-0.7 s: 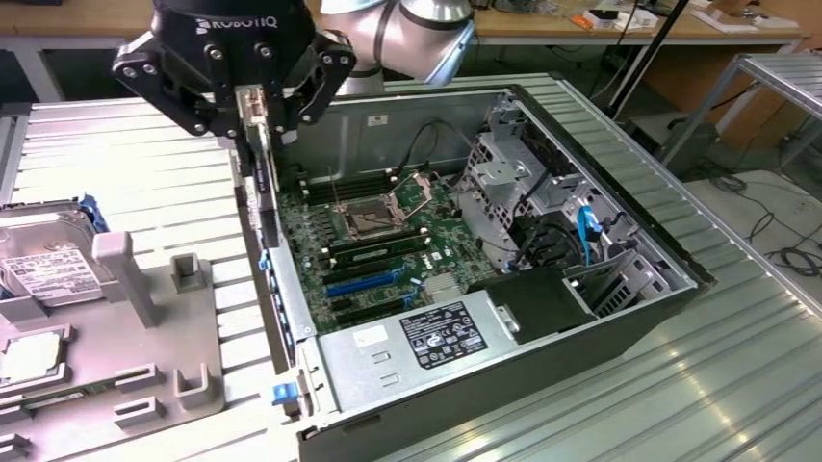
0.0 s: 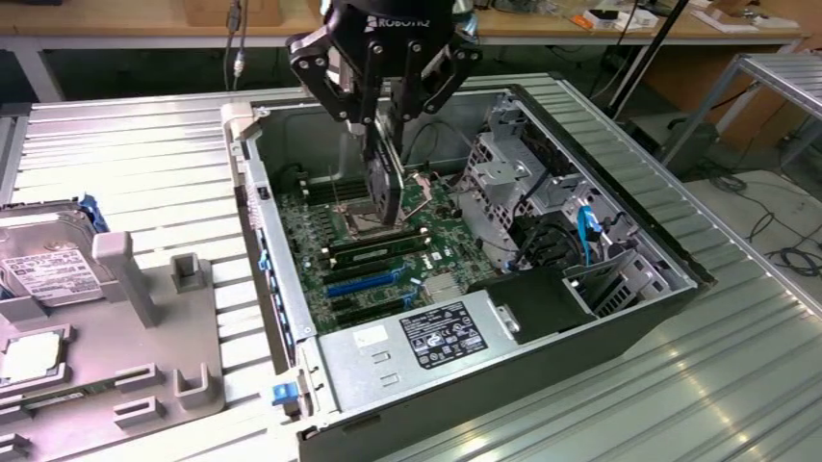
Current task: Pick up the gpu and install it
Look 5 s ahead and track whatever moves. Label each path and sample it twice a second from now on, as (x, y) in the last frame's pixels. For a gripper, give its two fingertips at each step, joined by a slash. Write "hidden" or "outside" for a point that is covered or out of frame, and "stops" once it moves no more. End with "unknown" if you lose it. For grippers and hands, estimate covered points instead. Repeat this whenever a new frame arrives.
graphics card: (383, 158) (418, 150) (432, 146) (432, 146) (431, 145) (427, 143) (423, 140) (416, 138) (410, 138) (405, 139) (399, 140)
gripper: (406, 146)/(387, 148) (448, 140)/(431, 142) (448, 140)/(431, 142) (448, 140)/(431, 142) (448, 140)/(430, 142) (446, 138)/(429, 142) (444, 137)/(429, 142) (441, 136)/(428, 143) (438, 135)/(427, 143) (435, 135)/(426, 144) (430, 134)/(425, 146)

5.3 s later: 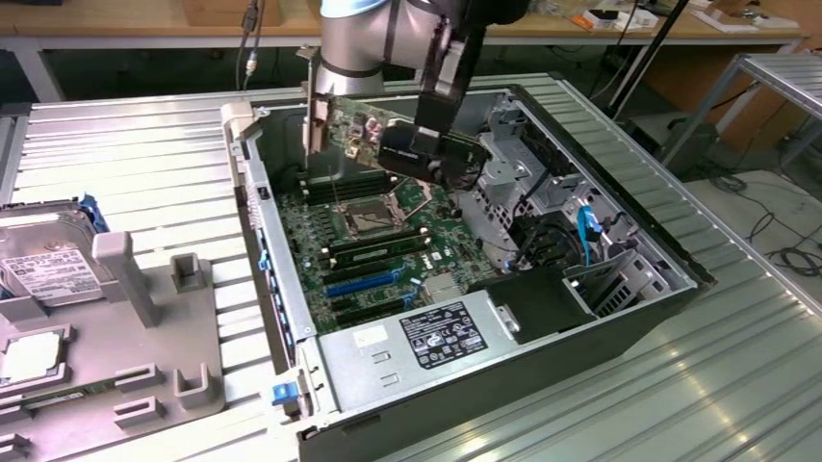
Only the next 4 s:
graphics card: (396, 141) (389, 152) (383, 167) (378, 187) (373, 207) (368, 227) (364, 243) (361, 254) (359, 260)
gripper: (427, 134)/(424, 147) (420, 136)/(424, 149) (415, 140)/(422, 152) (415, 150)/(421, 163) (407, 180)/(413, 192) (398, 218)/(403, 230) (383, 241)/(387, 253) (384, 244)/(389, 256) (381, 251)/(386, 262)

